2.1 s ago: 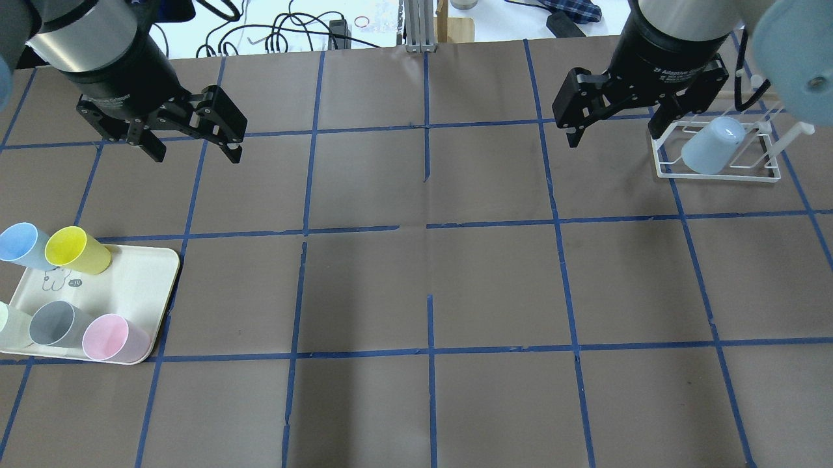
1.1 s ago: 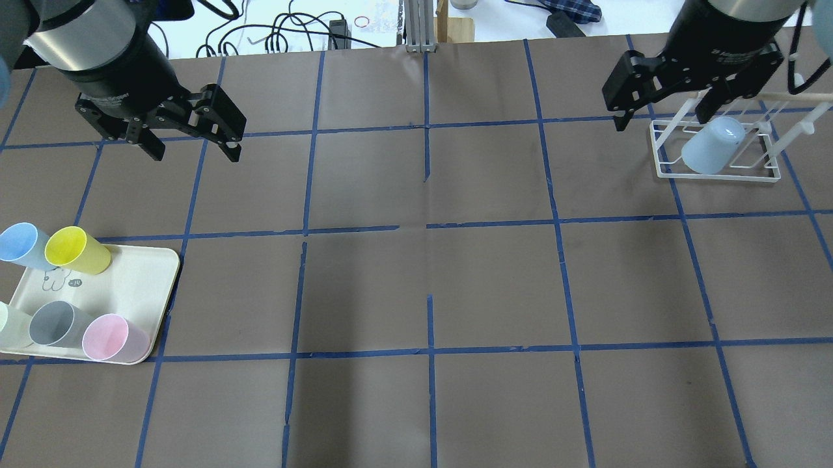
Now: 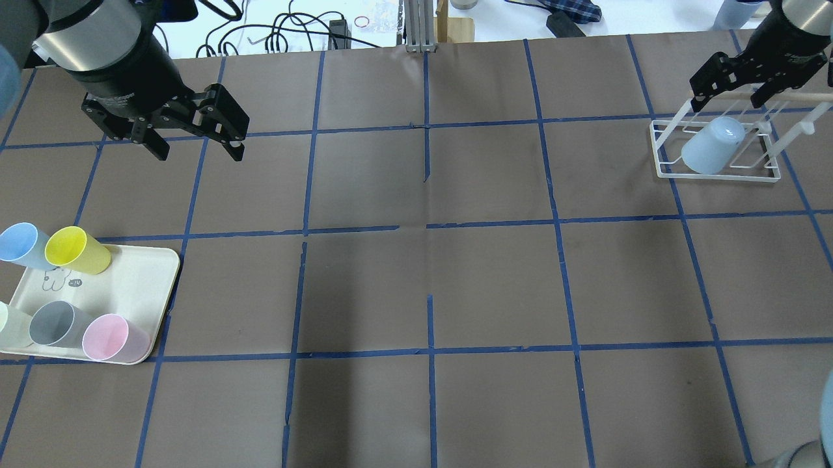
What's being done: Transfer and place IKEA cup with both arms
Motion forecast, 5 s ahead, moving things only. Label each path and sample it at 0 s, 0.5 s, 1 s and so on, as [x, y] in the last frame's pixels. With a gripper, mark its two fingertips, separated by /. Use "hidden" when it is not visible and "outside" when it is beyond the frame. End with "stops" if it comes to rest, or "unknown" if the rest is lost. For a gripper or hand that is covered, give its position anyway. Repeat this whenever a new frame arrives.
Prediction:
light blue cup: [713, 144] [713, 144] [713, 144] [713, 144] [713, 144] [718, 139] [727, 130] [736, 122] [739, 122] [672, 135] [617, 117]
robot's left gripper: [169, 155]/[238, 155] [168, 153]/[237, 153] [168, 153]/[237, 153] [168, 154]/[237, 154] [168, 154]/[237, 154] [168, 154]/[237, 155] [168, 154]/[237, 154] [168, 153]/[237, 153] [166, 152]/[235, 151] [167, 167]/[223, 149] [208, 192]/[241, 160]
robot's right gripper: [695, 107]/[750, 103] [702, 121]/[753, 115] [704, 130]/[755, 125] [698, 137]/[747, 133] [694, 139]/[742, 135] [695, 140]/[738, 136] [701, 134]/[735, 131] [724, 112]/[762, 108] [726, 110]/[766, 109] [665, 120]/[695, 132] [617, 94]/[633, 119]

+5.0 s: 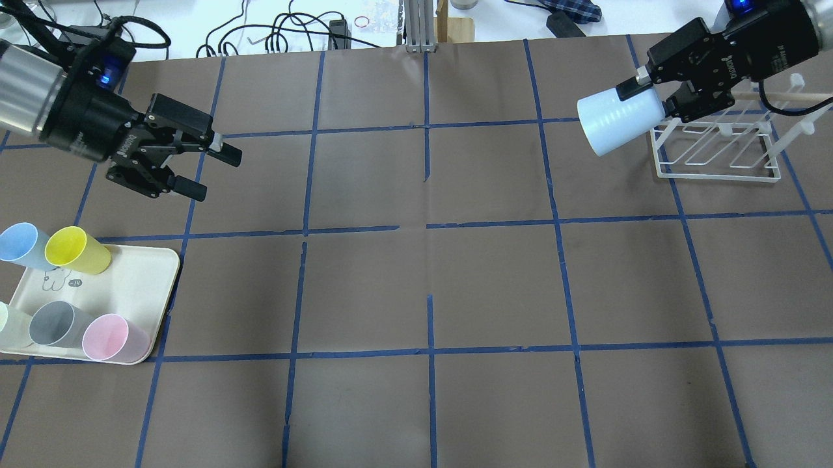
light blue cup: [620, 118] [564, 96] [510, 76] [475, 84] [470, 88] [469, 88] [469, 89] [469, 93] [469, 91] [440, 104] [374, 143]
robot's left gripper: [203, 191]/[237, 160] [302, 191]/[313, 143] [369, 169]/[367, 109] [407, 165]/[401, 97] [427, 147]/[413, 71] [446, 158]/[435, 82] [465, 168]/[459, 104] [466, 146]/[463, 122] [461, 129]/[460, 123] [446, 119]/[446, 115] [382, 139]/[382, 136]
robot's right gripper: [618, 96]/[636, 121] [582, 54]/[590, 91] [513, 44]/[523, 88] [478, 50]/[491, 95] [473, 54]/[486, 98] [472, 53]/[486, 98] [471, 54]/[485, 98] [471, 60]/[485, 104] [471, 61]/[485, 108] [482, 41]/[499, 102] [512, 68]/[533, 117]

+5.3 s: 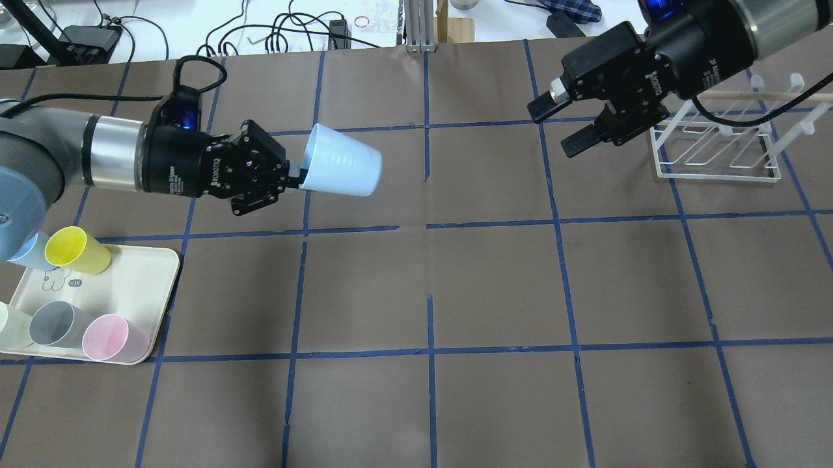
light blue cup: [341, 162] [279, 203] [180, 219] [144, 228] [135, 236] [138, 243] [140, 250] stops
robot's left gripper: [329, 174]/[330, 172] [232, 217]/[234, 216] [152, 218]/[154, 218] [117, 219]/[119, 220] [114, 230]/[116, 231] [118, 237]/[120, 237] [120, 241]/[121, 242] [118, 243]/[128, 246] [101, 231]/[135, 231] [126, 169]/[174, 165] [194, 159]/[259, 154]
robot's right gripper: [530, 114]/[560, 148] [593, 178]/[641, 185] [625, 173]/[688, 170] [552, 154]/[621, 150] [538, 118]/[606, 114] [536, 117]/[605, 113] [545, 138]/[615, 133] stops

